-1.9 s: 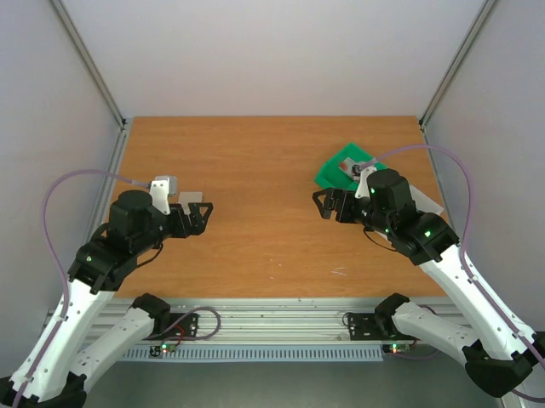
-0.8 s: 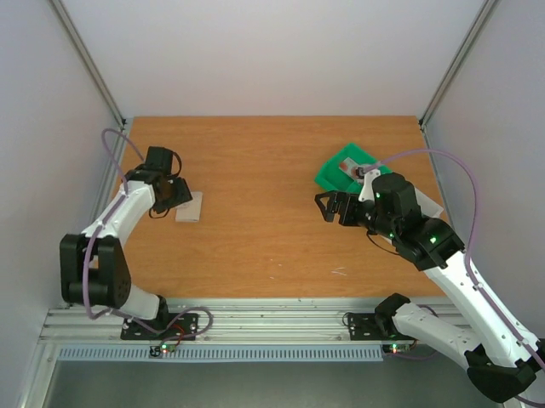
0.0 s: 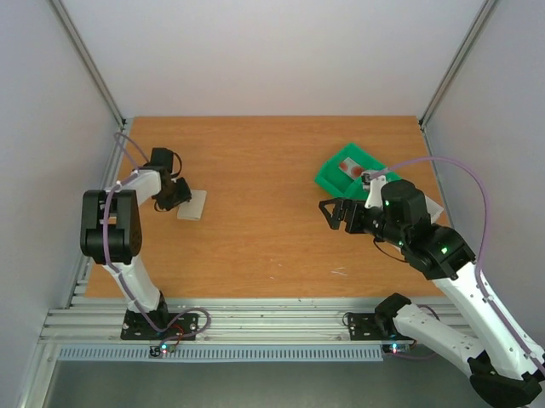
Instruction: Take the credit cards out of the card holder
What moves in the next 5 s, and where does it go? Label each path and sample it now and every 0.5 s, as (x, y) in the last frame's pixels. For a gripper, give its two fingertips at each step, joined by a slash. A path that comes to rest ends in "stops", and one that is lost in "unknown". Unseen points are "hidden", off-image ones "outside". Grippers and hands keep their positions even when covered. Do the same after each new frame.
beige card holder: (192, 205) (215, 208) (238, 223) (254, 230) (257, 231) (257, 231) (257, 231) (271, 236) (274, 236) (276, 237) (276, 240)
robot's left gripper: (178, 204)/(188, 199) (203, 206)/(212, 202) (227, 221)/(235, 217) (239, 236)/(247, 231) (239, 236)/(247, 231) (241, 236)/(246, 233) (243, 236)/(247, 234) (241, 229)/(253, 224) (260, 237)/(272, 234) (262, 239)/(273, 238) (266, 242)/(277, 240)
robot's right gripper: (321, 204)/(350, 205) (325, 211)/(355, 211) (320, 216)/(348, 216) (300, 224)/(310, 226) (280, 229)/(288, 231) (265, 224)/(272, 227) (266, 227)/(267, 227) (278, 228)/(279, 228) (282, 229)/(283, 229) stops

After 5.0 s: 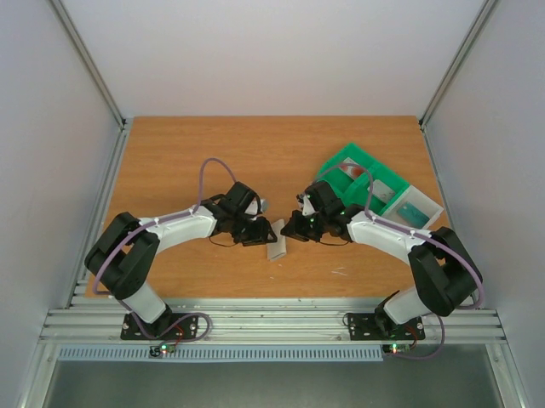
beige card holder: (276, 240) (277, 239) (277, 239) (276, 240) (276, 241) (276, 242) (279, 246) (282, 245) (285, 244) stops
robot's left gripper: (266, 242)/(276, 240) (264, 241)/(270, 240) (264, 242)/(269, 242) (264, 241)/(275, 240) (265, 245)/(273, 244) (267, 243)/(268, 243) (263, 245)/(264, 245) (269, 239)/(269, 239) (272, 237)/(273, 237) (274, 234)/(274, 234) (269, 235)/(269, 235)
robot's right gripper: (282, 232)/(283, 233) (282, 232)/(283, 232) (282, 232)/(283, 233) (282, 234)/(283, 234) (282, 235)/(283, 235) (283, 236)/(284, 236) (289, 241)/(291, 241) (287, 240)/(303, 242) (280, 242)/(299, 245) (277, 243)/(297, 246) (287, 240)/(302, 241)

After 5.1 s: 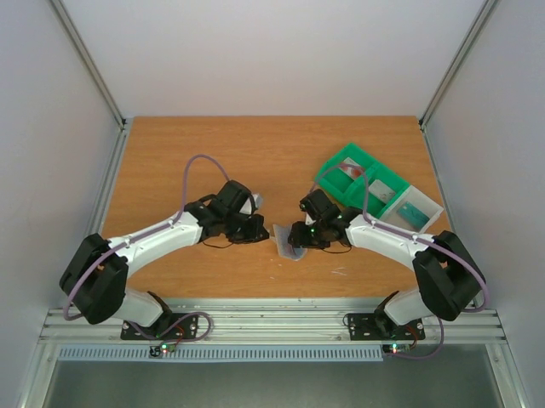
robot's left gripper: (267, 236)/(267, 236) (256, 245)/(256, 245) (250, 251)/(250, 251) (241, 248)/(253, 247) (257, 243)/(265, 243) (258, 248)/(263, 248) (258, 249)/(262, 249) (258, 249)/(262, 249) (258, 249)/(262, 249) (257, 242)/(264, 242) (252, 242)/(262, 241)
robot's right gripper: (289, 240)/(303, 241) (299, 242)/(310, 242) (307, 250)/(313, 250) (303, 244)/(314, 244) (292, 244)/(305, 245) (290, 245)/(304, 246) (285, 244)/(300, 246) (279, 240)/(291, 243) (273, 238)/(285, 242) (272, 240)/(283, 244) (288, 238)/(299, 240)

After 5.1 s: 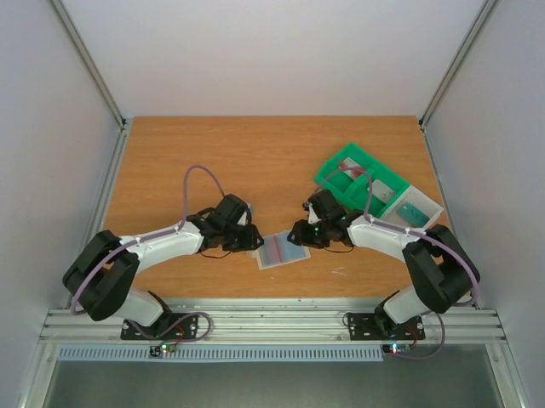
robot's left gripper: (253, 243)/(263, 242) (255, 248)/(261, 247) (256, 248)/(261, 247) (255, 244)/(265, 242) (261, 246)/(271, 244) (258, 250)/(269, 247) (259, 251)/(269, 247) stops
robot's right gripper: (288, 239)/(301, 240) (287, 241)/(299, 243) (286, 241)/(290, 242) (298, 248)/(304, 249) (292, 246)/(298, 248) (285, 239)/(292, 241) (281, 248)/(284, 249) stops

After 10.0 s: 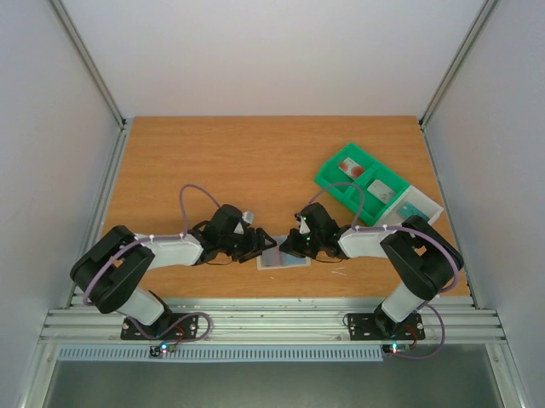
beige card holder: (283, 252) (283, 252) (287, 254) (295, 255) (305, 256) (303, 255) (294, 252) (287, 249) stops
robot's left gripper: (262, 252)/(276, 244) (268, 249)/(281, 241) (275, 248)/(288, 241) (286, 247)/(299, 241) (297, 245)/(308, 240) (293, 245)/(306, 241) (259, 242)/(271, 235) (262, 246)/(276, 239) (263, 249)/(277, 242) (264, 248)/(279, 241) (270, 246)/(283, 238)
robot's right gripper: (281, 249)/(281, 249) (280, 248)/(281, 249) (282, 250)/(285, 251) (292, 251)/(297, 253) (301, 251)/(308, 253) (302, 254)/(306, 255) (288, 249)/(290, 249) (285, 248)/(285, 248) stops

